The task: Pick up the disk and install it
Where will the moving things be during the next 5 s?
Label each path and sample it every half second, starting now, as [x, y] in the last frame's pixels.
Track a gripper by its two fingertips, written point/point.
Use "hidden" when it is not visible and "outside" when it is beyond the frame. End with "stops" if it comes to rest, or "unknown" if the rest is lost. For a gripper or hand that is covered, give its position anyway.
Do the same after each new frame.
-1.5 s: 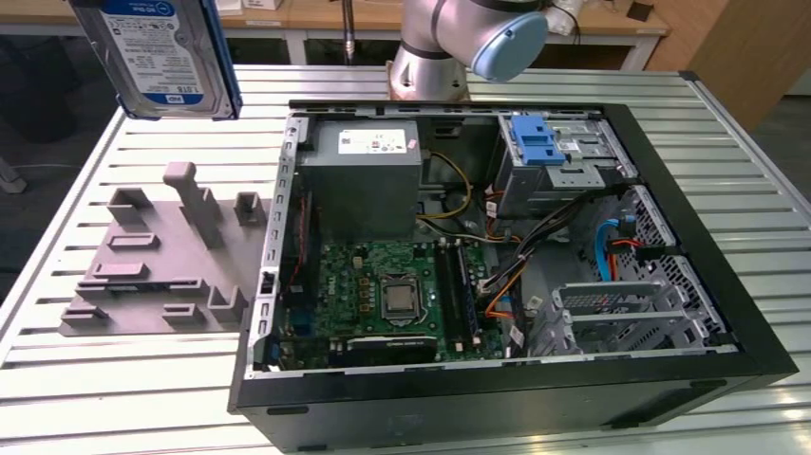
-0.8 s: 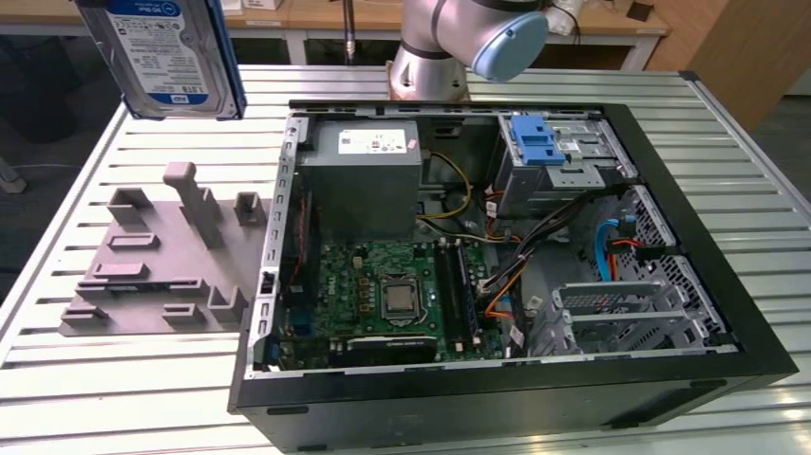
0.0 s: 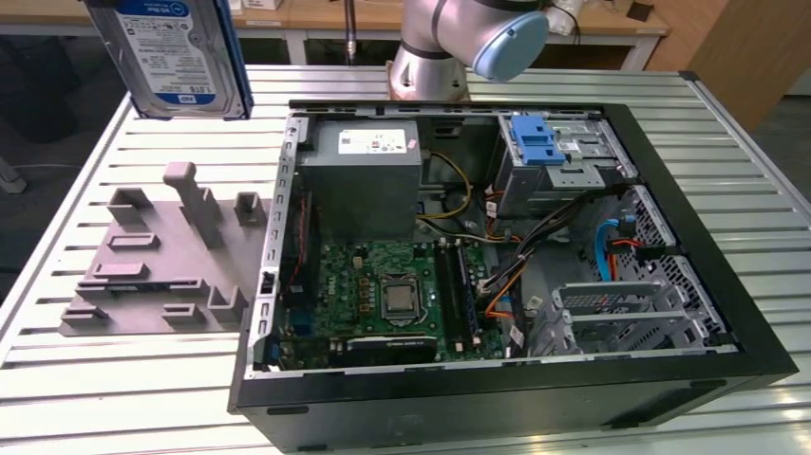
hard disk in blue caddy: [171, 45] [176, 45] [180, 45] [185, 45] [190, 45] [194, 45] [199, 45] [204, 45] [208, 45] [213, 45] [218, 45]
gripper: outside/[113, 9] outside/[119, 9] outside/[124, 9] outside/[130, 9] outside/[135, 9] outside/[141, 9] outside/[146, 9] outside/[152, 9] outside/[157, 9] outside/[163, 10] outside/[168, 10]

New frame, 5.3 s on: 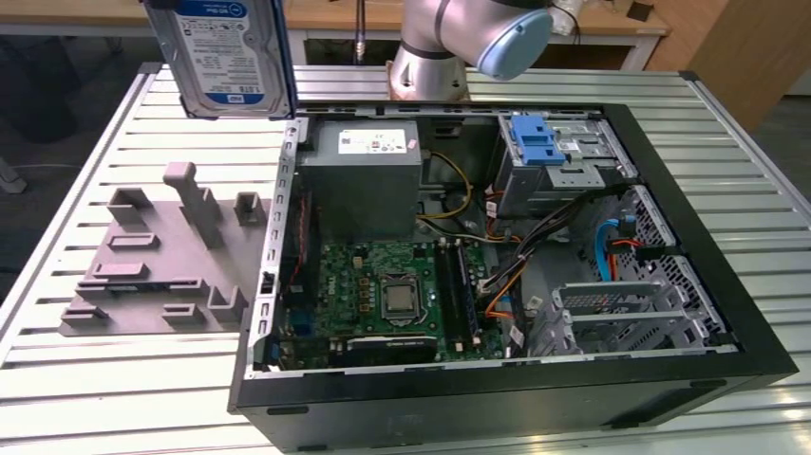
hard disk in blue caddy: [221, 45] [225, 45] [231, 45] [234, 45] [240, 45] [245, 45] [250, 45] [254, 45] [259, 45] [265, 45] [270, 45]
gripper: outside/[172, 10] outside/[177, 10] outside/[183, 10] outside/[188, 10] outside/[194, 10] outside/[199, 10] outside/[205, 10] outside/[211, 10] outside/[216, 11] outside/[222, 11] outside/[228, 11]

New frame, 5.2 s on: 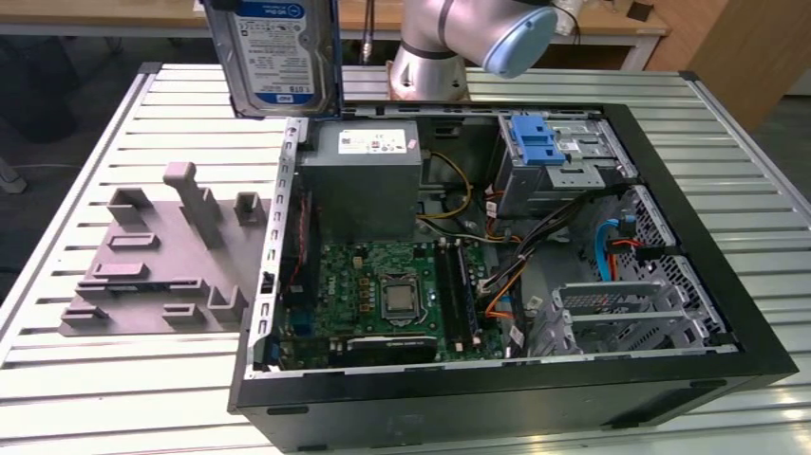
hard disk in blue caddy: [272, 45] [278, 47] [285, 49] [295, 51] [305, 52] [314, 54] [322, 56] [325, 56] [327, 56] [330, 57] [335, 62]
gripper: outside/[231, 11] outside/[239, 11] [247, 3]/[240, 17] [250, 8]/[244, 23] [272, 10]/[267, 25] [280, 10]/[276, 26] [288, 10]/[283, 26] [288, 10]/[284, 26] [290, 11]/[286, 26] [295, 11]/[291, 27] [298, 16]/[295, 32]

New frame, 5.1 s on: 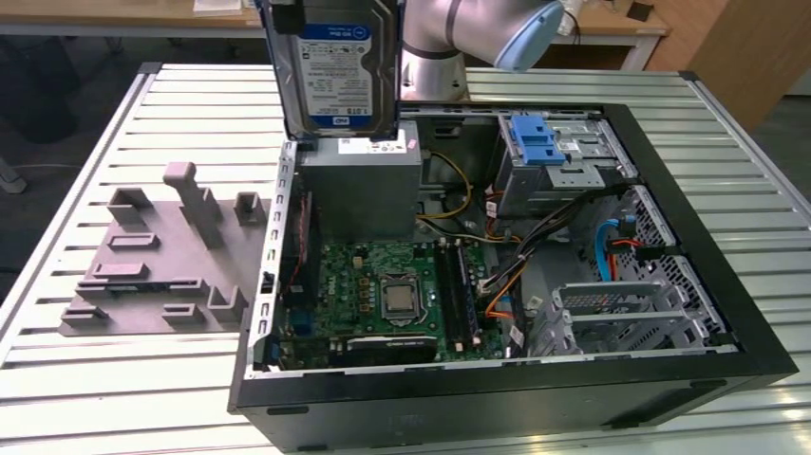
hard disk in blue caddy: [336, 63] [352, 63] [363, 64] [368, 68] [384, 70] [401, 73] [407, 75] [414, 78] [420, 81] [427, 84] [432, 89]
gripper: [298, 18]/[295, 34] [310, 20]/[307, 36] [333, 21]/[331, 37] [334, 25]/[331, 42] [342, 28]/[341, 45] [366, 30]/[366, 47] [372, 38]/[371, 56] [386, 42]/[387, 60] stops

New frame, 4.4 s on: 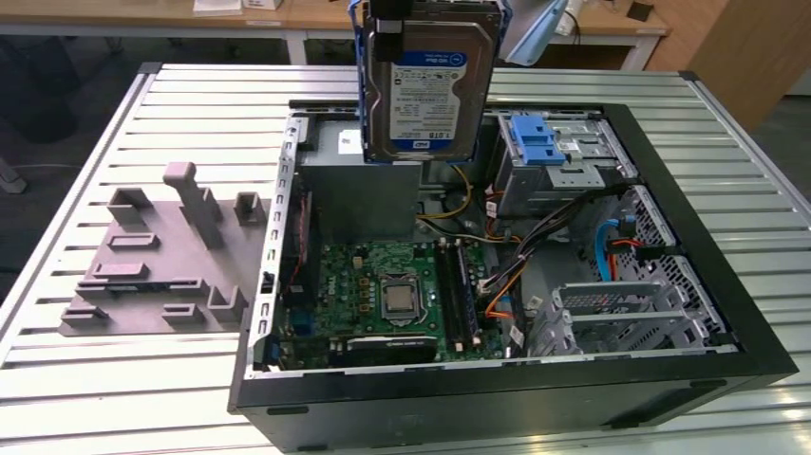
hard disk in blue caddy: [426, 83] [431, 88] [436, 93] [441, 98] [446, 103] [452, 113] [457, 124] [466, 131] [475, 138] [485, 148] [493, 156]
gripper: [389, 43]/[390, 60] [389, 43]/[390, 60] [389, 44]/[390, 62] [390, 56]/[391, 75] [403, 61]/[405, 81] [410, 70]/[412, 90] [414, 82]/[416, 103] [425, 87]/[428, 110] [436, 94]/[440, 117] [441, 108]/[445, 132] [453, 114]/[458, 140]

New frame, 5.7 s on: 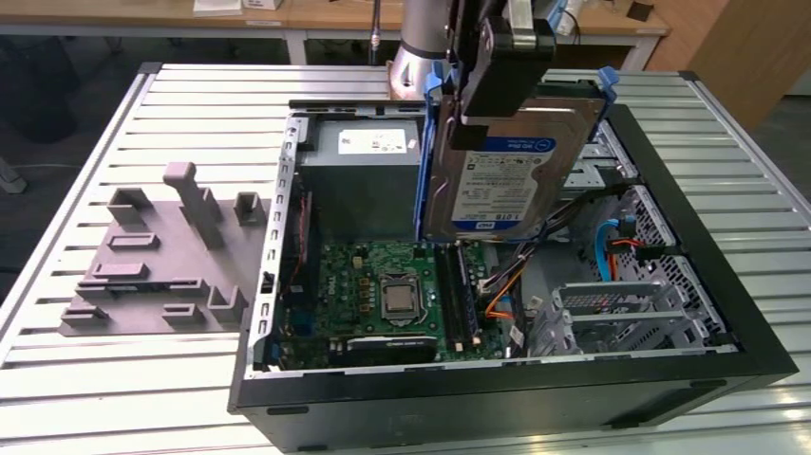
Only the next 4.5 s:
hard disk in blue caddy: [502, 161] [502, 161] [502, 161] [508, 167] [516, 177] [530, 187] [541, 196] [548, 203] [573, 206] [583, 214]
gripper: [460, 119]/[466, 144] [460, 119]/[466, 145] [461, 119]/[466, 145] [465, 122]/[471, 148] [473, 135]/[479, 162] [488, 146]/[495, 175] [496, 155]/[504, 185] [504, 161]/[513, 191] [532, 164]/[542, 194] [543, 171]/[554, 201]

